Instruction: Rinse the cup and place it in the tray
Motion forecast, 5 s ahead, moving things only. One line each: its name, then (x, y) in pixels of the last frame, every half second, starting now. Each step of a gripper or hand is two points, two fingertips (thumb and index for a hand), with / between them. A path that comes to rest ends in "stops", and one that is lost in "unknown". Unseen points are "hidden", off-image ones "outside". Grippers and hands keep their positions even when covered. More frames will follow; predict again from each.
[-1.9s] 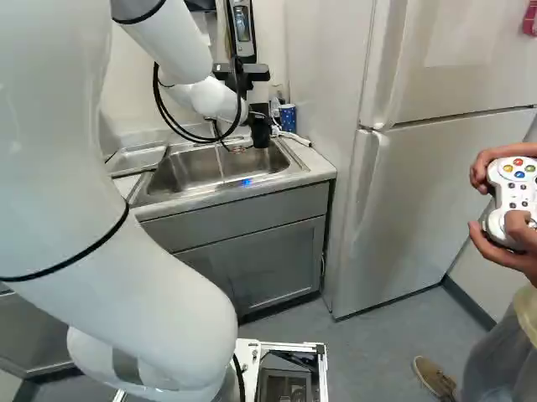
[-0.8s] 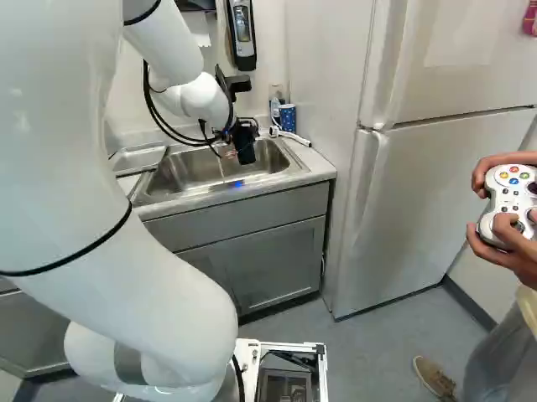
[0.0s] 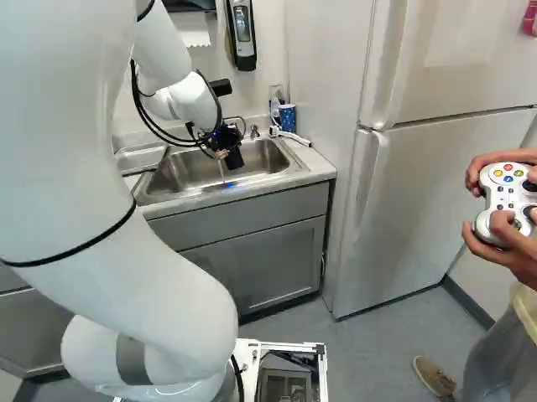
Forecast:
dark blue cup: (230, 147) (219, 148) (215, 150) stops
white game controller: (506, 203) (506, 207) (506, 203) (510, 201) (513, 192) (514, 189) (513, 190) (511, 189) (508, 188) (505, 186) (503, 185)
black robot gripper: (218, 142)/(239, 137) (208, 143)/(229, 137) (205, 143)/(226, 141) stops
hand on the left: (512, 214)/(467, 222) (512, 219)/(467, 226) (500, 212)/(464, 222) (482, 211)/(470, 223) (477, 203)/(476, 214) (484, 201)/(484, 211) (488, 203)/(487, 214) (487, 200)/(485, 211) (483, 199)/(482, 209) (480, 197)/(478, 208) (477, 196)/(475, 206)
hand on the right: (529, 178)/(477, 195) (527, 180)/(477, 199) (528, 172)/(477, 195) (528, 171)/(483, 195) (523, 167)/(488, 190) (520, 166)/(491, 189) (519, 168)/(491, 192) (517, 166)/(491, 191) (513, 165)/(488, 189) (509, 163)/(484, 188) (507, 162)/(481, 186)

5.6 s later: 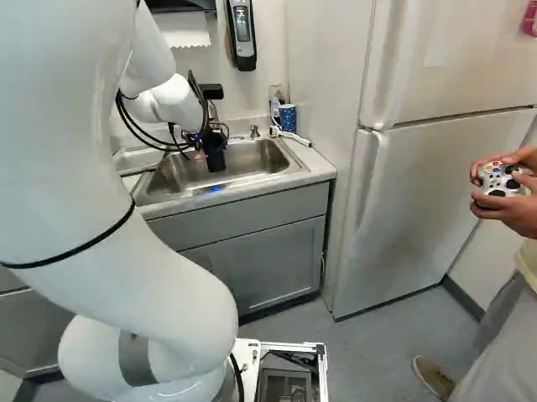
dark blue cup: (214, 150) (214, 150) (210, 150) (199, 149) (189, 143) (179, 138) (173, 132) (170, 126) (167, 120) (165, 117) (164, 117)
black robot gripper: (204, 143)/(225, 142) (204, 143)/(225, 142) (199, 144)/(220, 142) (188, 142)/(209, 140) (178, 137)/(199, 135) (168, 133)/(189, 130) (162, 127)/(184, 125) (159, 121)/(181, 119) (156, 115)/(179, 113) (155, 110)/(177, 112) (155, 108)/(177, 116)
hand on the left: (473, 193)/(472, 204) (476, 195)/(474, 206) (477, 199)/(476, 210) (478, 201)/(475, 213) (480, 198)/(473, 211) (481, 194)/(471, 209) (482, 191)/(470, 207) (482, 190)/(469, 207) (482, 188)/(467, 206) (482, 186)/(468, 205) (486, 189)/(473, 208)
hand on the right: (503, 160)/(478, 184) (506, 162)/(481, 186) (508, 166)/(481, 189) (507, 169)/(479, 192) (502, 167)/(478, 189) (497, 166)/(476, 186) (494, 164)/(475, 185) (493, 162)/(473, 185) (491, 160)/(472, 185) (493, 158)/(473, 184) (497, 160)/(478, 186)

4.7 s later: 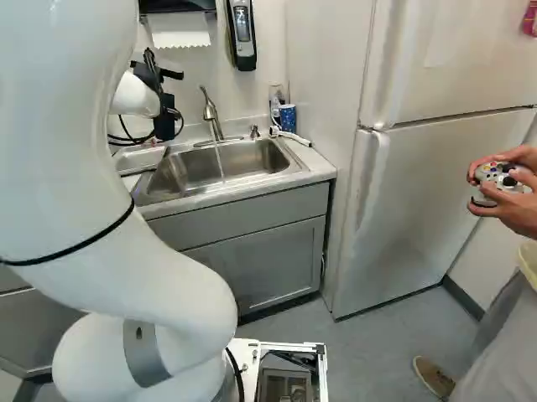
black robot gripper: (154, 109)/(177, 113) (155, 108)/(176, 118) (159, 106)/(175, 122) (162, 105)/(171, 124) (164, 105)/(168, 126) (165, 106)/(164, 127) (166, 106)/(163, 128) (167, 107)/(162, 128) (167, 107)/(162, 128) (166, 105)/(164, 127) (164, 105)/(169, 126)
hand on the left: (482, 185)/(469, 204) (489, 192)/(476, 210) (491, 192)/(477, 211) (490, 192)/(477, 212) (490, 192)/(477, 212) (490, 192)/(477, 213) (494, 191)/(470, 207) (497, 191)/(463, 201) (495, 193)/(461, 190) (498, 194)/(465, 192) (502, 203)/(471, 203)
hand on the right: (494, 157)/(474, 183) (499, 162)/(481, 188) (498, 162)/(482, 189) (499, 164)/(482, 190) (500, 165)/(482, 190) (501, 165)/(482, 190) (500, 162)/(479, 187) (500, 160)/(477, 184) (500, 157)/(477, 182) (499, 159)/(477, 184) (499, 170)/(481, 194)

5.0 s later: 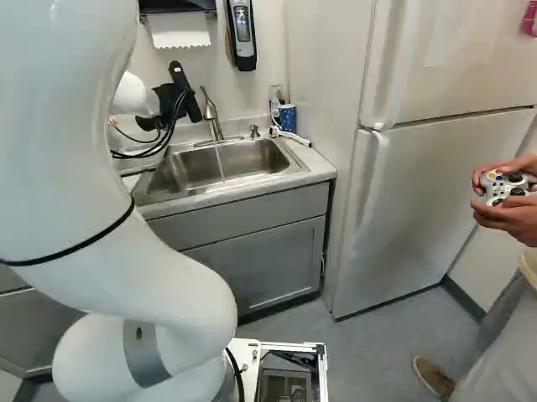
dark blue cup: (161, 117) (162, 117) (163, 117) (164, 116) (164, 116) (165, 116) (159, 116) (146, 115) (135, 115) (130, 121) (133, 131)
black robot gripper: (164, 105)/(169, 126) (160, 105)/(172, 124) (157, 106)/(175, 121) (155, 108)/(176, 117) (154, 109)/(177, 113) (154, 111)/(177, 111) (149, 111)/(172, 110) (136, 110)/(159, 108) (124, 111)/(147, 108) (118, 118)/(142, 115) (121, 128)/(144, 124)
hand on the left: (502, 203)/(471, 203) (503, 202)/(472, 201) (504, 203)/(473, 203) (500, 203)/(469, 203) (501, 203)/(463, 203) (506, 199)/(462, 204) (514, 192)/(464, 205) (515, 197)/(467, 212) (513, 197)/(466, 215) stops

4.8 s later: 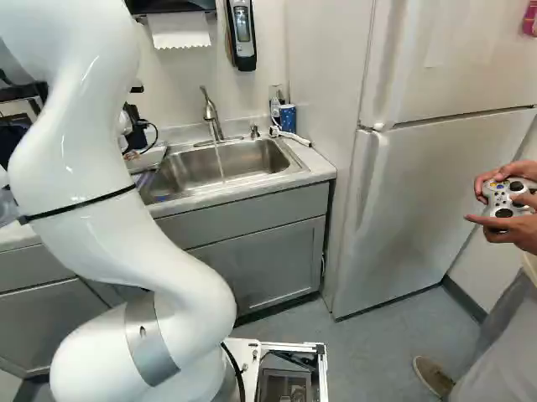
dark blue cup: (131, 127) (135, 137) (137, 142) stops
white game controller: (506, 201) (507, 201) (504, 199) (507, 186) (518, 150) (522, 130) (525, 122) stops
black robot gripper: (119, 124)/(143, 121) (123, 133)/(147, 130) (125, 139)/(149, 136) (120, 138)/(154, 135) (117, 132)/(154, 129) (117, 123)/(155, 120) (120, 113)/(159, 110) (128, 102)/(166, 99) (137, 90)/(176, 88) (147, 83)/(185, 81) (156, 81)/(193, 79)
hand on the left: (512, 197)/(465, 217) (513, 197)/(467, 218) (513, 193)/(467, 214) (508, 184)/(471, 200) (486, 156)/(483, 173) (494, 133)/(486, 152) (498, 122)/(487, 143) (499, 122)/(488, 143) (499, 121)/(488, 143) (499, 118)/(488, 140) (501, 116)/(490, 139)
hand on the right: (497, 178)/(485, 202) (497, 178)/(485, 201) (495, 174)/(482, 199) (501, 163)/(484, 187) (525, 125)/(491, 149) (529, 104)/(496, 126) (532, 95)/(499, 117) stops

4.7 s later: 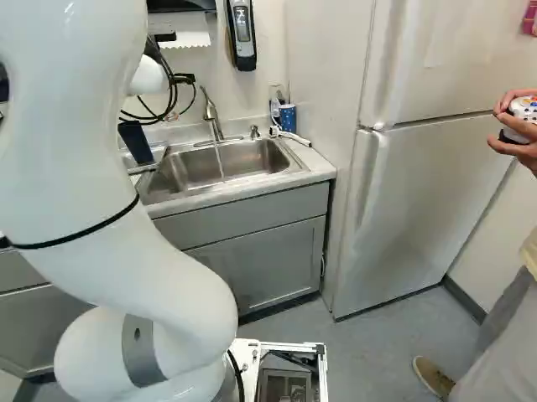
black robot gripper: (151, 81)/(189, 80) (159, 81)/(195, 79) (167, 80)/(202, 79) (177, 80)/(202, 79) (186, 80)/(200, 79) (190, 80)/(196, 80) (190, 81)/(196, 80) (190, 85)/(196, 84) (190, 90)/(196, 89) (187, 91)/(193, 90) (180, 92)/(186, 91)
hand on the left: (499, 116)/(488, 139) (502, 116)/(491, 139) (504, 116)/(494, 140) (507, 116)/(497, 139) (510, 116)/(499, 139) (510, 115)/(500, 138) (507, 114)/(498, 136) (507, 110)/(498, 131) (508, 106)/(497, 128) (505, 107)/(495, 129) (501, 111)/(491, 133)
hand on the right: (531, 93)/(498, 115) (532, 93)/(500, 115) (533, 94)/(502, 115) (535, 94)/(505, 116) (535, 94)/(507, 116) (535, 93)/(507, 114) (535, 90)/(507, 112) (534, 88)/(506, 110) (533, 87)/(506, 108) (532, 87)/(504, 108) (530, 90)/(501, 111)

